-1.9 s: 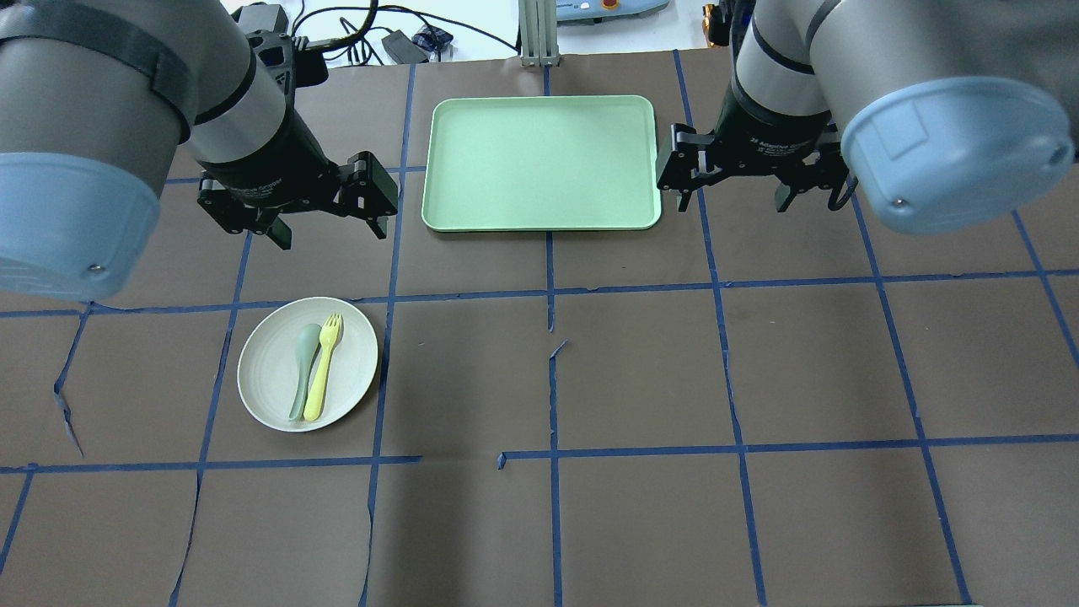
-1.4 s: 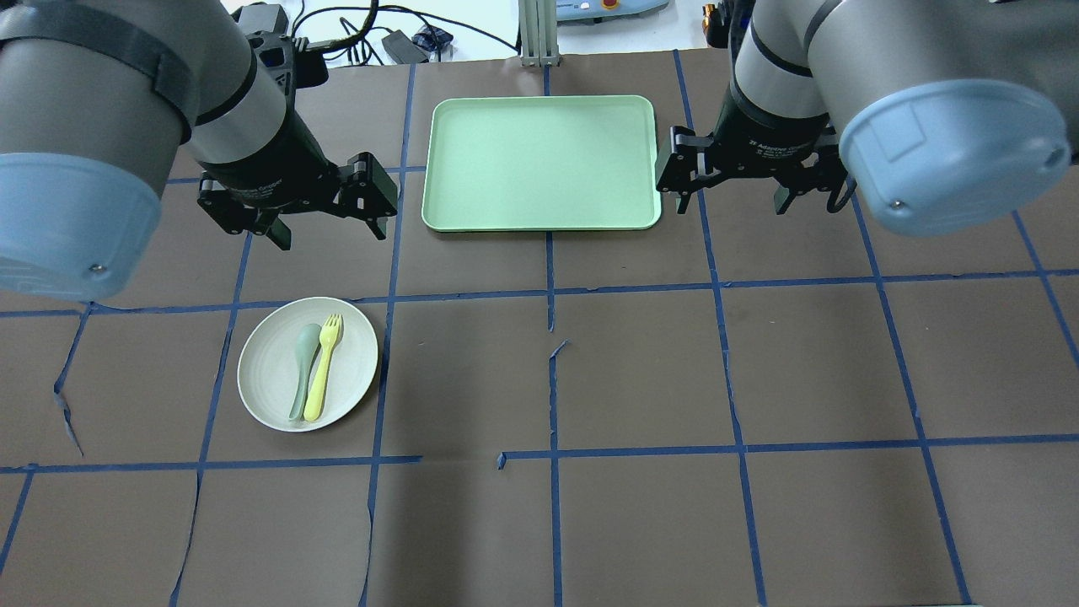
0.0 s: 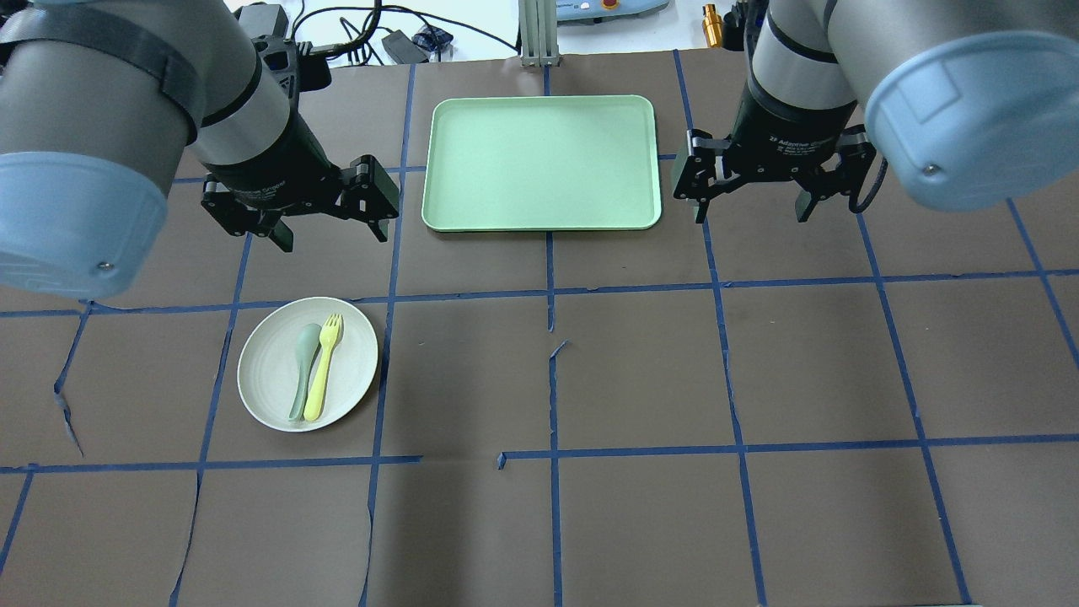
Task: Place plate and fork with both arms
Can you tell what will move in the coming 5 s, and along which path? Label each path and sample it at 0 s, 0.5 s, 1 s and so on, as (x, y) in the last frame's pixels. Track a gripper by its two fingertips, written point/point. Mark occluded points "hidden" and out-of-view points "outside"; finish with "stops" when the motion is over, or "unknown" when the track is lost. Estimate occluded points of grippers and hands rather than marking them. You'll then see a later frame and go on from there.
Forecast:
white round plate: (307, 364) (307, 364) (307, 364) (307, 364) (307, 364) (307, 364) (303, 357) (302, 327) (322, 261) (367, 206) (443, 156)
yellow fork: (322, 366) (322, 366) (322, 366) (322, 366) (322, 366) (322, 366) (318, 357) (317, 329) (336, 265) (382, 210) (454, 161)
pale green spoon: (303, 366) (303, 366) (303, 366) (303, 366) (303, 366) (303, 366) (299, 359) (297, 331) (317, 268) (362, 215) (436, 166)
robot's left gripper: (295, 244)/(381, 234) (295, 246)/(381, 235) (291, 256)/(374, 248) (231, 301)/(301, 297) (204, 356)/(262, 352) (219, 371)/(258, 366) (240, 371)/(246, 370) (235, 331)/(238, 331) (246, 274)/(249, 273) (302, 211)/(304, 211) (385, 160)/(387, 159)
robot's right gripper: (704, 215)/(797, 215) (725, 212)/(819, 206) (704, 211)/(796, 209) stops

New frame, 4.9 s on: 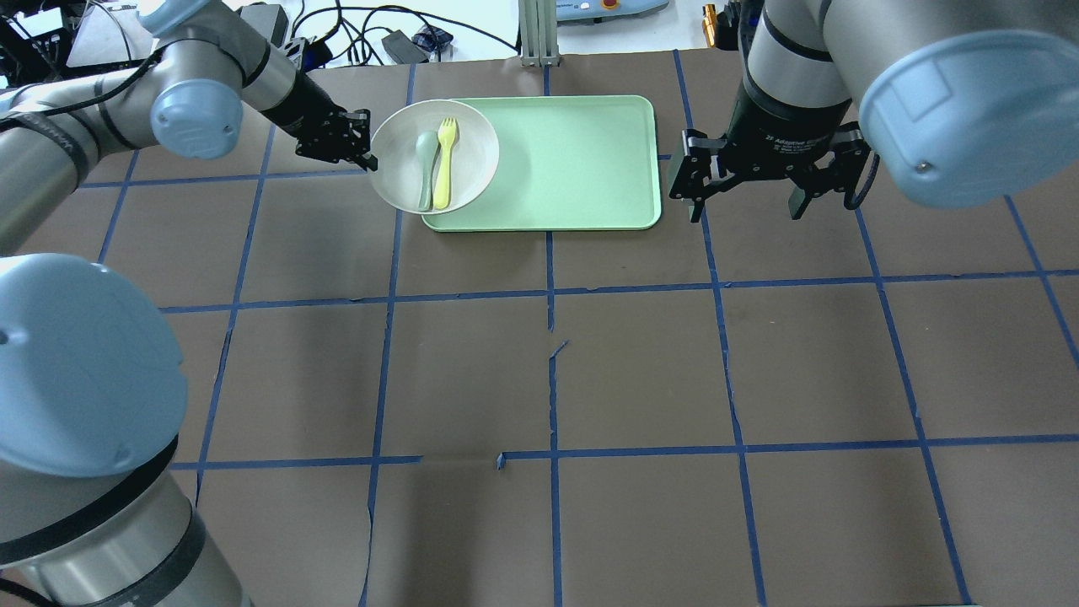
white round plate: (433, 157) (491, 151) (532, 149) (539, 156) stops
yellow fork: (445, 162) (501, 157) (540, 156) (547, 163) stops
pale green spoon: (427, 167) (482, 161) (521, 160) (529, 166) stops
robot's left gripper: (372, 167)/(374, 166) (441, 146)/(443, 146) (472, 158)/(474, 157) (480, 160)/(483, 159) (466, 152)/(501, 140) (391, 162)/(441, 145) (325, 181)/(389, 170) (281, 198)/(362, 189) (256, 215)/(343, 205) stops
robot's right gripper: (699, 214)/(791, 212) (699, 215)/(790, 213) (698, 217)/(790, 215) (698, 217)/(790, 214) (698, 216)/(790, 213) (699, 216)/(790, 213) (699, 218)/(790, 215) (698, 219)/(790, 216) (699, 213)/(791, 209) (673, 192)/(756, 187) (592, 157)/(658, 149)

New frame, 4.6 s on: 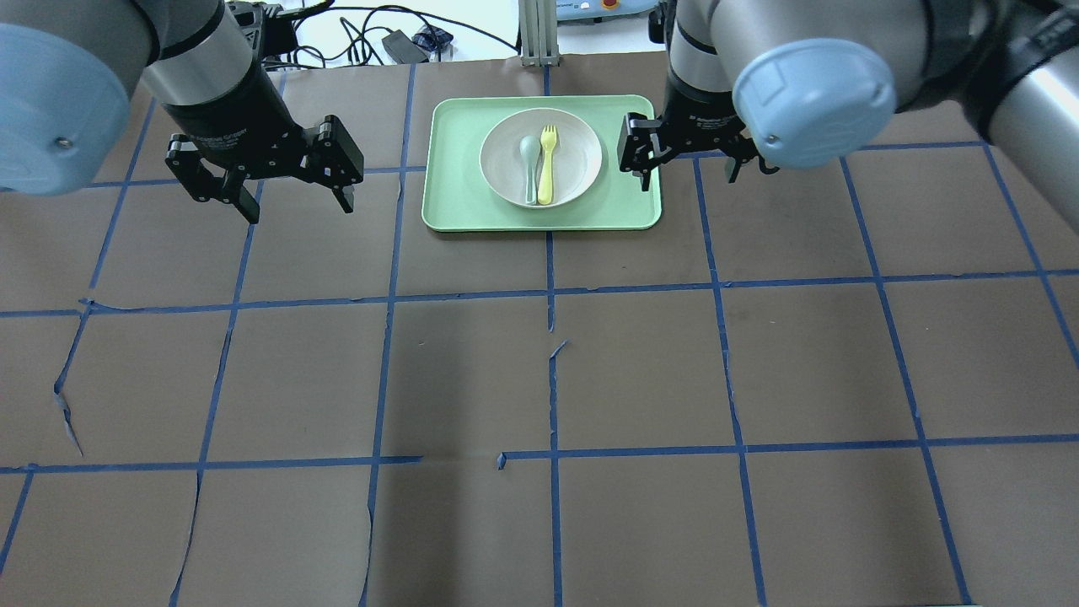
yellow fork: (546, 165) (546, 165) (546, 165) (546, 165) (546, 165) (546, 165) (549, 165) (555, 165) (556, 165) (560, 155) (586, 151)
robot's left gripper: (260, 218)/(346, 206) (263, 222)/(349, 210) (268, 235)/(354, 225) stops
robot's right gripper: (651, 184)/(730, 177) (577, 151)/(639, 144) (558, 142)/(610, 141) (556, 143)/(596, 148) (550, 148)/(582, 154) (544, 158)/(575, 164) (550, 168)/(573, 172) (553, 169)/(571, 172) (557, 169)/(567, 171) (558, 159)/(568, 160) (590, 154)/(601, 154)

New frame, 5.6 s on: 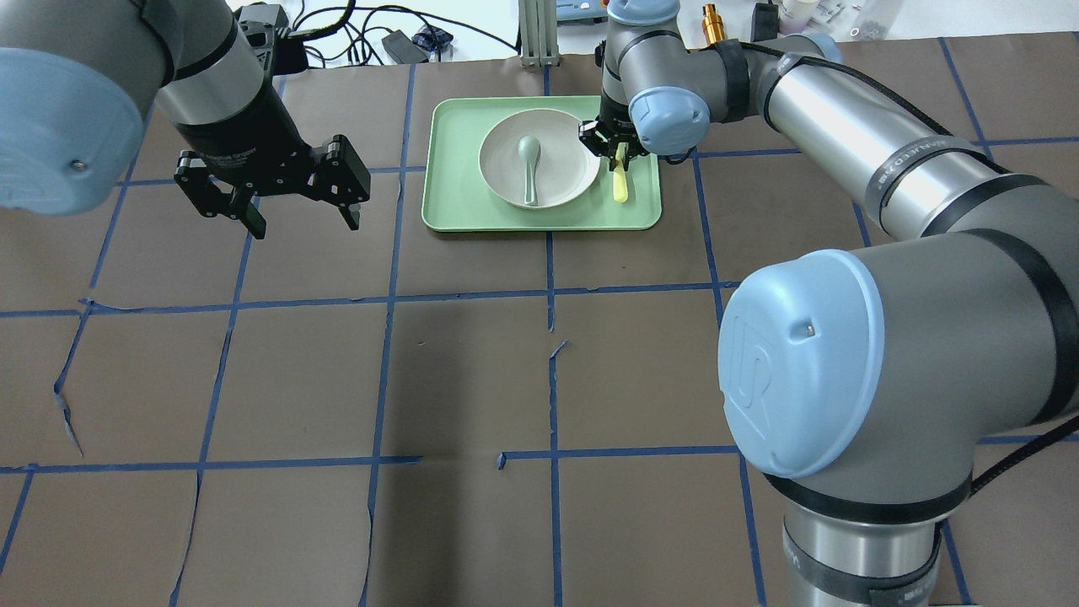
robot's left gripper: (267, 233)/(352, 223) (268, 234)/(353, 225) (267, 234)/(352, 224) (264, 229)/(350, 220) (264, 231)/(350, 221) (266, 233)/(352, 223) (275, 227)/(361, 220) (296, 222)/(383, 221) stops
robot's right gripper: (618, 166)/(628, 166) (622, 181)/(632, 181) (615, 172)/(655, 170) (661, 192)/(727, 187) (701, 264)/(777, 259) (723, 250)/(812, 244) (727, 216)/(820, 211) stops

